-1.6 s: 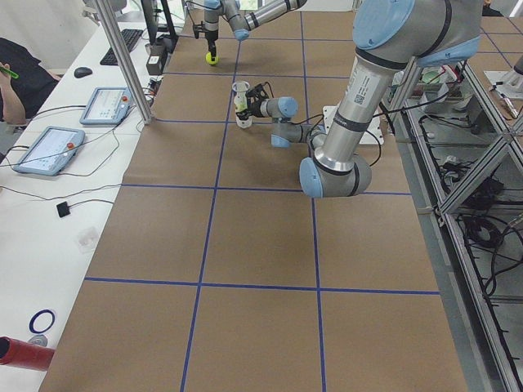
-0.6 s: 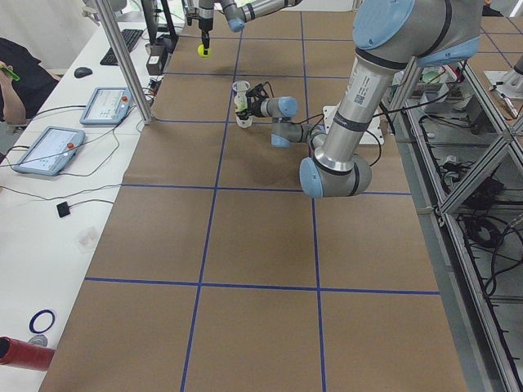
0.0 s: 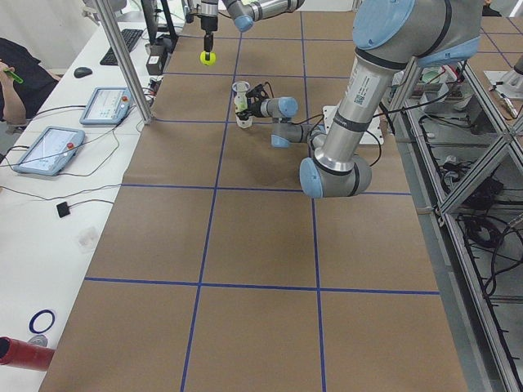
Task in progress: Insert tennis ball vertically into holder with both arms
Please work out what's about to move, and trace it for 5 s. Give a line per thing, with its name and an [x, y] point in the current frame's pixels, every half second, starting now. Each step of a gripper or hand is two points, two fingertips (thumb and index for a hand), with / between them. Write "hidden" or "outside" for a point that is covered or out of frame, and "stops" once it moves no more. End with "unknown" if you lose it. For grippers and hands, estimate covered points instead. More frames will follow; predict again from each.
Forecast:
yellow tennis ball: [208, 58] [217, 64] [227, 71] [237, 77] [239, 80] [240, 84] [241, 86] [241, 86] [241, 86] [241, 88] [240, 92]
green-handled stick: [9, 74] [9, 74] [9, 74] [10, 74] [13, 62] [17, 48] [19, 40] [18, 41] [17, 43] [17, 46] [17, 49]
human hand on the left: [10, 73]/[9, 67] [11, 73]/[11, 67] [12, 73]/[13, 67] [14, 73]/[14, 68] [17, 68]/[21, 68] [20, 64]/[27, 69] [21, 60]/[30, 69] [16, 60]/[23, 66] [12, 59]/[16, 64] [13, 58]/[17, 63] [16, 58]/[22, 63]
human hand on the right: outside outside outside outside outside outside [16, 40]/[10, 34] [13, 42]/[8, 38] [11, 44]/[5, 41] stops
robot's right gripper: [208, 62]/[210, 59] [222, 66]/[223, 63] [231, 76]/[232, 73] [236, 80]/[237, 76] [238, 82]/[240, 78] [239, 79]/[241, 74] [239, 79]/[241, 74] [240, 79]/[240, 78] [238, 80]/[238, 80] [241, 85]/[241, 85] [239, 81]/[239, 81]

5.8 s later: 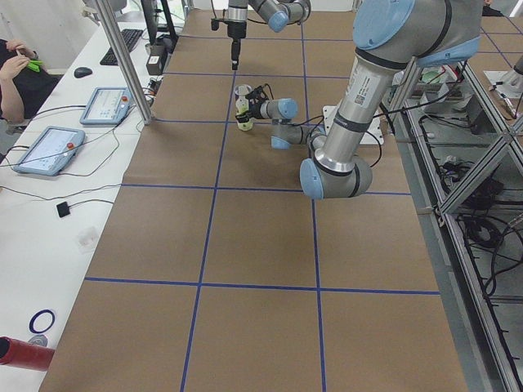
human hand on the left: [23, 58]/[29, 61] [22, 59]/[29, 64] [22, 61]/[29, 68] [21, 62]/[30, 70] [23, 61]/[31, 67] [24, 61]/[33, 65] [26, 63]/[35, 68] [27, 65]/[37, 71] [28, 68]/[39, 74] [23, 65]/[31, 72] [23, 65]/[31, 72]
robot's left gripper: [237, 117]/[249, 107] [237, 119]/[249, 109] [238, 122]/[251, 113] [239, 121]/[251, 111] [239, 120]/[252, 111] [240, 120]/[253, 111] [249, 123]/[261, 113] [259, 120]/[272, 110] [255, 127]/[270, 116] [221, 147]/[237, 133] [200, 179]/[214, 162]
robot's right gripper: [233, 71]/[235, 67] [230, 67]/[232, 62] [228, 64]/[231, 60] [228, 64]/[230, 60] [228, 64]/[230, 59] [228, 63]/[230, 59] [228, 63]/[231, 58] [227, 60]/[230, 56] [227, 43]/[229, 40] [229, 33]/[229, 29] [233, 27]/[230, 21]

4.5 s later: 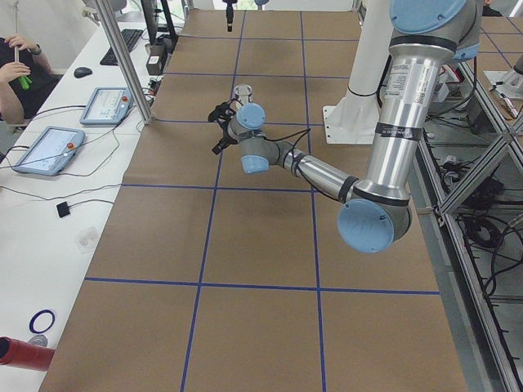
green-handled stick: [18, 52] [19, 54] [21, 57] [23, 59] [26, 61] [29, 63] stops
human hand on the left: [22, 65]/[30, 72] [23, 65]/[31, 72] [23, 65]/[31, 72] [25, 65]/[32, 73] [27, 66]/[33, 75] stops
human hand on the right: [14, 45]/[6, 42] [15, 46]/[6, 43] [15, 47]/[6, 45] [16, 49]/[7, 46] [18, 51]/[7, 49] [19, 52]/[8, 51] stops
robot's left gripper: [218, 150]/[233, 136] [199, 183]/[213, 166] [193, 213]/[204, 191] [196, 235]/[208, 211] [216, 266]/[225, 239] [212, 278]/[220, 250] [212, 279]/[220, 251] [212, 279]/[220, 251] [211, 277]/[219, 249] stops
robot's right gripper: [229, 33]/[229, 28] [234, 27]/[231, 20] [243, 25]/[240, 18] [243, 24]/[239, 16] [248, 17]/[246, 10] [251, 15]/[250, 9] [252, 14]/[251, 8] [251, 7]/[251, 1] [253, 6]/outside stops

